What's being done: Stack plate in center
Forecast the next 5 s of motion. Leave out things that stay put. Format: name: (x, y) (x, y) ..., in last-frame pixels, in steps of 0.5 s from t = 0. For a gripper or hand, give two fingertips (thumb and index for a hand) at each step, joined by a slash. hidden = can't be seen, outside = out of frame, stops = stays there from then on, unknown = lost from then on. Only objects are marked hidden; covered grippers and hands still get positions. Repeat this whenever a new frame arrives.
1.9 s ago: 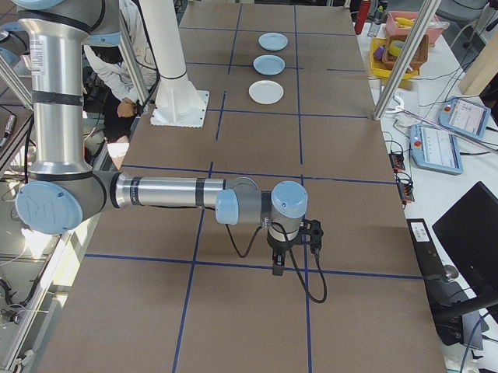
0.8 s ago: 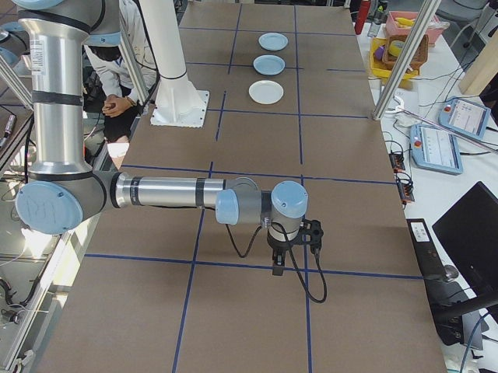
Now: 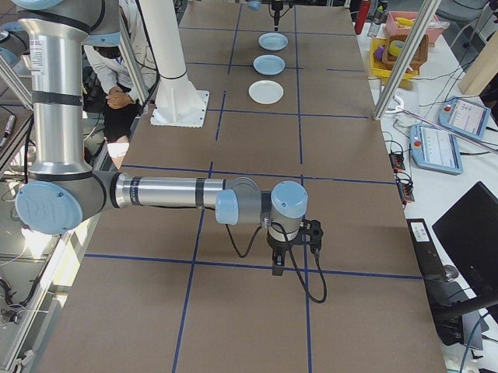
light blue plate: (273, 41) (272, 41) (271, 42) (270, 42) (276, 36) (277, 40) (276, 51) (273, 59) (270, 63) stops
left gripper: (276, 31)/(276, 29) (274, 33)/(274, 31) (272, 35)/(272, 33) (270, 37)/(270, 35) (275, 30)/(275, 29) (275, 34)/(275, 32) (273, 43)/(273, 42) (272, 48)/(272, 46) (274, 52)/(273, 49) (276, 61)/(274, 59) (273, 69)/(272, 67)
hand on the right: (110, 96)/(107, 102) (109, 95)/(106, 102) (109, 95)/(106, 101) (109, 95)/(106, 101) (108, 95)/(105, 101) (109, 96)/(104, 104) (109, 99)/(103, 107) (110, 99)/(101, 104) (110, 94)/(99, 95) (110, 89)/(98, 88) (110, 91)/(101, 91)

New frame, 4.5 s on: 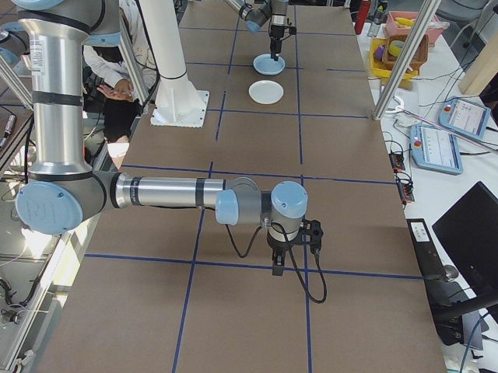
white plate: (266, 92) (266, 92) (266, 92) (266, 92) (268, 83) (270, 75) (272, 66) (270, 57) (268, 57) (268, 59) (269, 62)
left gripper: (276, 61)/(274, 59) (273, 69)/(272, 67) (270, 77)/(269, 75) (267, 85)/(267, 83) (268, 76)/(268, 74) (268, 67)/(268, 66) (269, 58)/(269, 57) (269, 49)/(269, 47) (267, 50)/(267, 48) (269, 48)/(269, 46) (273, 42)/(273, 40)
hand on the left: (128, 86)/(130, 94) (129, 88)/(130, 95) (129, 89)/(130, 96) (129, 91)/(131, 97) (133, 93)/(133, 99) (136, 95)/(134, 101) stops
hand on the right: (110, 89)/(98, 88) (110, 91)/(101, 91) (111, 92)/(103, 94) (111, 93)/(106, 97) outside outside outside outside outside outside outside

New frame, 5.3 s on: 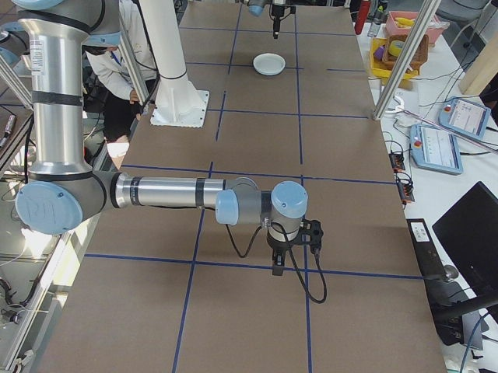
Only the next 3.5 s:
left gripper: (275, 39)/(275, 37) (280, 24)/(280, 21) (282, 14)/(282, 12) outside outside outside outside outside
hand on the left: (139, 97)/(136, 103) (132, 103)/(130, 110) (124, 113)/(123, 120) (114, 131)/(112, 138) (109, 140)/(107, 146) (110, 139)/(107, 146) stops

